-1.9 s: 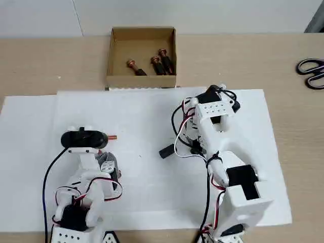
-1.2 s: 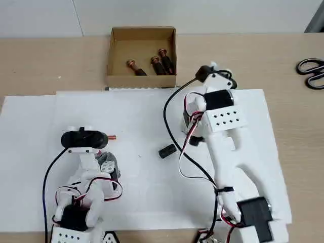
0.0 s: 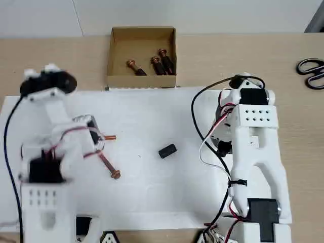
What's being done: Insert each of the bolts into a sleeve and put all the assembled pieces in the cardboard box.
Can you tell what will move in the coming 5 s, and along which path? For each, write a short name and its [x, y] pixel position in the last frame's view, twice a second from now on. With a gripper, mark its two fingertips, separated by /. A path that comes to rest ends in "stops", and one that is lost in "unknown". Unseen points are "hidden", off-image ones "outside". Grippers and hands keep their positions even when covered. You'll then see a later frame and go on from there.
copper bolt: [98, 138] [98, 138] [98, 138] [98, 138] [98, 138] [98, 138] [98, 138] [94, 130] [89, 122] [95, 119] [108, 119]
black sleeve: [224, 148] [224, 154] [226, 155] [232, 153] [232, 153] [232, 152] [232, 152] [231, 151] [230, 150] [216, 152] [194, 156]
left gripper: [85, 119]/[91, 119] [75, 132]/[84, 123] [73, 137]/[83, 121] [77, 137]/[87, 116] [80, 141]/[91, 120] [84, 145]/[95, 125] [88, 149]/[99, 130] [83, 137]/[93, 122] [79, 125]/[87, 114] [86, 119]/[94, 111] [101, 117]/[108, 110]
right gripper: [217, 148]/[230, 143] [216, 154]/[229, 149] [219, 156]/[232, 151] [225, 154]/[237, 149] [225, 153]/[237, 148] [225, 153]/[237, 148] [225, 152]/[237, 147] [224, 150]/[237, 146] [223, 148]/[236, 145] [209, 151]/[222, 147] [188, 158]/[200, 152]

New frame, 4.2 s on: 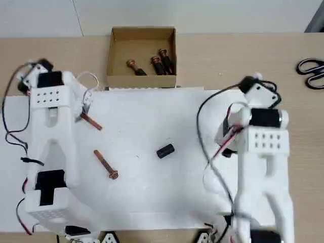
copper bolt: [87, 118] [100, 119] [113, 119] [125, 120] [127, 123] [135, 127] [136, 127] [140, 130] [140, 129] [135, 124] [136, 125]
black sleeve: [229, 149] [207, 153] [185, 157] [164, 161] hidden hidden hidden hidden hidden hidden hidden
left gripper: [77, 120]/[85, 111] [92, 118]/[99, 110] [106, 116]/[113, 109] [120, 115]/[126, 109] [119, 118]/[128, 114] [129, 121]/[138, 117] [129, 122]/[139, 118] [133, 125]/[143, 121] [133, 124]/[143, 120] [129, 119]/[139, 116] [129, 120]/[139, 117]
right gripper: [222, 147]/[235, 145] [201, 154]/[213, 149] [179, 161]/[191, 154] [158, 167]/[169, 158] [147, 166]/[158, 157] [146, 162]/[157, 153] [150, 156]/[161, 147] [149, 156]/[160, 147] [149, 156]/[160, 147] [147, 160]/[157, 151] [146, 161]/[156, 152]

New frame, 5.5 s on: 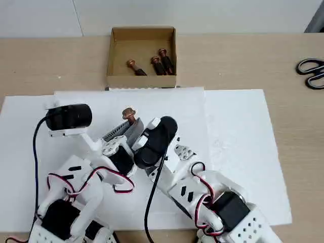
copper bolt: [137, 126] [137, 126] [133, 123] [136, 125] [140, 130] [146, 142] [145, 144] hidden hidden hidden hidden
left gripper: [130, 121]/[140, 118] [130, 121]/[140, 118] [126, 118]/[136, 114] [129, 120]/[138, 117] [132, 125]/[142, 122] [138, 138]/[148, 135] [137, 138]/[148, 136] [135, 135]/[148, 134] [120, 126]/[130, 126] [110, 134]/[114, 135] [106, 144]/[110, 145]
right gripper: [147, 159]/[157, 150] [147, 159]/[157, 150] [147, 159]/[157, 150] [147, 159]/[157, 150] [147, 158]/[158, 149] [147, 155]/[158, 145] [146, 152]/[157, 143] [151, 149]/[161, 140] [150, 146]/[161, 138] [161, 136]/[172, 128] [170, 108]/[181, 103]

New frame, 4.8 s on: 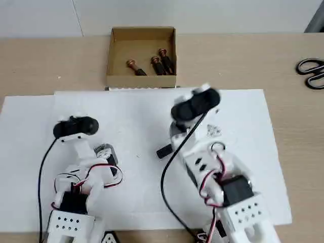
copper bolt: hidden [163, 58] [156, 57] hidden [146, 70] hidden hidden hidden [146, 70] stops
left gripper: [105, 144]/[110, 145] [106, 144]/[111, 145] [106, 143]/[111, 144] [106, 143]/[111, 144] [106, 143]/[111, 144] [104, 143]/[109, 144] [101, 143]/[105, 144] [97, 143]/[102, 144] [90, 143]/[95, 143] stops
right gripper: [174, 126]/[185, 120] [164, 82]/[175, 77] [153, 63]/[164, 58] [146, 68]/[157, 62] [144, 72]/[158, 64] [147, 81]/[163, 73] [154, 95]/[169, 89] [161, 109]/[175, 105] [169, 133]/[169, 119] [171, 147]/[166, 130] [170, 156]/[164, 140]

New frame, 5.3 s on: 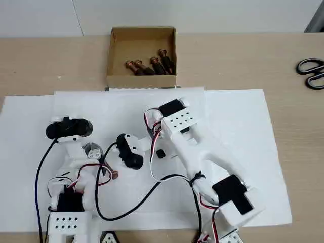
black sleeve: [166, 151] [166, 146] [167, 141] hidden hidden [216, 136] [227, 140] [239, 142] [250, 143] stops
left gripper: [89, 143]/[94, 143] [89, 143]/[94, 143] [89, 143]/[94, 143] [89, 143]/[94, 143] [88, 140]/[92, 140] [83, 137]/[87, 137] [76, 132]/[82, 131] [84, 140]/[90, 139] [98, 156]/[106, 156] [98, 167]/[113, 168] [98, 173]/[110, 173]
right gripper: [169, 157]/[163, 144] [170, 152]/[166, 140] [170, 147]/[168, 135] [174, 141]/[177, 129] [188, 138]/[197, 130] [209, 137]/[222, 133] [220, 139]/[233, 138] [232, 140]/[246, 141] [242, 140]/[256, 142] stops

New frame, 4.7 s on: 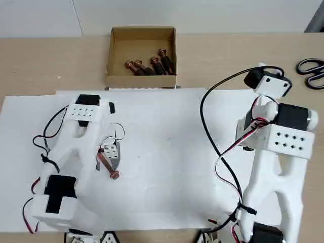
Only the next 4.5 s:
copper bolt: [107, 164] [104, 167] [105, 151] [93, 143] [79, 134] [67, 130] [61, 132] stops
black sleeve: [250, 143] [250, 143] [250, 143] [250, 143] [249, 146] [247, 151] stops
left gripper: [98, 170]/[113, 171] [99, 175]/[108, 175] [101, 159]/[109, 159] [94, 151]/[100, 145] [84, 142]/[89, 132] [72, 136]/[78, 121] [64, 137]/[79, 103] [62, 135]/[89, 110] [57, 127]/[92, 120] [58, 128]/[87, 120]
right gripper: [242, 140]/[256, 142] [242, 140]/[256, 142] [242, 140]/[256, 142] [242, 140]/[256, 142] [242, 143]/[255, 145] [240, 148]/[254, 150] stops

